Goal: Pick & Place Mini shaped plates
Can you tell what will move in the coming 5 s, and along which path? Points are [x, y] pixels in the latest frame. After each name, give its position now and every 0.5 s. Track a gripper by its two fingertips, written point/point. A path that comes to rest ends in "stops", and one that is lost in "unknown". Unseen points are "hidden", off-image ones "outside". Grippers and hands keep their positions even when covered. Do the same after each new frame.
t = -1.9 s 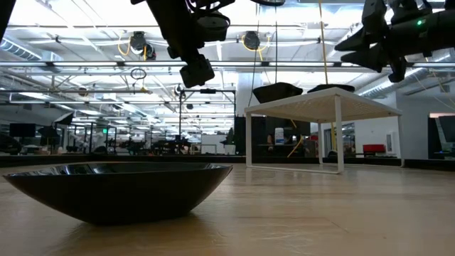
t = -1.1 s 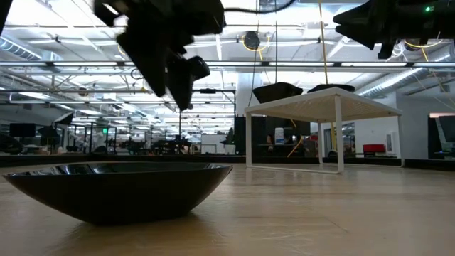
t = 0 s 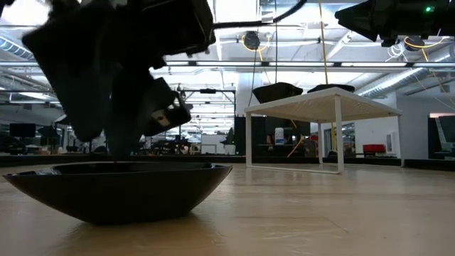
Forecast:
small black shaped plate: [119, 191] [105, 150] [139, 160] [167, 167] [173, 162] [174, 163] [193, 138] [241, 67] [267, 21] stops
robot's left gripper: [127, 149]/[98, 128] [115, 181]/[114, 180] [155, 152]/[154, 152] [154, 136]/[154, 136] [199, 143]/[188, 149] [194, 170]/[183, 175] [183, 163]/[182, 163] [240, 31]/[240, 31] [253, 6]/[253, 6] stops
robot's right gripper: [336, 15]/[340, 21] [336, 15]/[339, 21] [336, 15]/[339, 22] [336, 15]/[339, 22] [335, 18]/[337, 26] [333, 21]/[336, 29] [332, 24]/[335, 31] [326, 33]/[326, 42] [292, 36]/[297, 46] [276, 19]/[281, 32] [277, 24]/[279, 30]

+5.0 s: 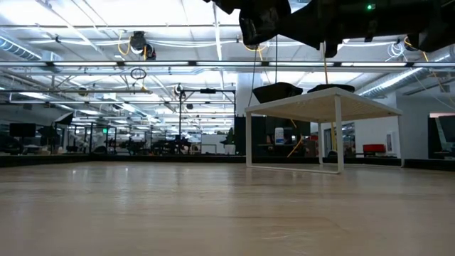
small black shaped plate: [264, 19] [276, 11] [297, 9] [331, 39] [339, 52] [338, 59] [334, 77] [330, 85] stops
robot's left gripper: [250, 4]/[251, 4] outside outside outside outside outside outside outside outside outside outside/[219, 3]
robot's right gripper: [277, 24]/[279, 30] [280, 26]/[280, 26] [298, 14]/[298, 14] [340, 63]/[340, 63] [345, 75]/[345, 75] [345, 71]/[347, 75] [347, 50]/[350, 57] [347, 47]/[352, 54] [343, 36]/[349, 36] [336, 30]/[330, 40] [321, 67]/[322, 69]

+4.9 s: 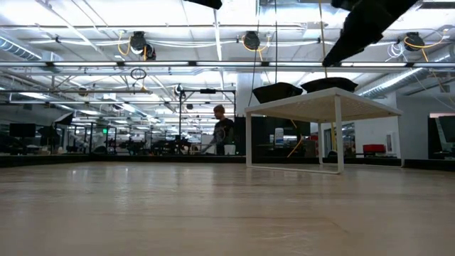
small black shaped plate: [328, 85] [330, 88] [326, 86] [328, 80] [332, 72] [330, 80] [330, 91] stops
robot's left gripper: outside/[219, 2] outside/[221, 6] outside/[221, 6] outside/[221, 5] outside/[221, 5] outside/[221, 5] outside/[220, 6] outside [139, 16]/[137, 6] [130, 61]/[116, 46] [115, 60]/[101, 46]
robot's right gripper: [325, 62]/[325, 65] [319, 88]/[320, 87] [320, 84]/[320, 84] [324, 76]/[324, 75] [345, 66]/[345, 66] [336, 63]/[336, 63] [338, 64]/[335, 62] [339, 43]/[339, 44] outside outside [381, 10]/[379, 13]

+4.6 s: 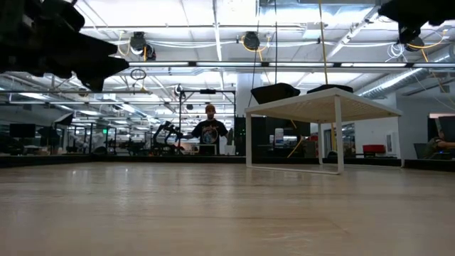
robot's left gripper: [129, 61]/[116, 47] [111, 58]/[96, 44] [106, 55]/[91, 42] stops
robot's right gripper: [384, 5]/[382, 8] [379, 13]/[377, 15] [355, 50]/[353, 52] [353, 68]/[351, 69] stops

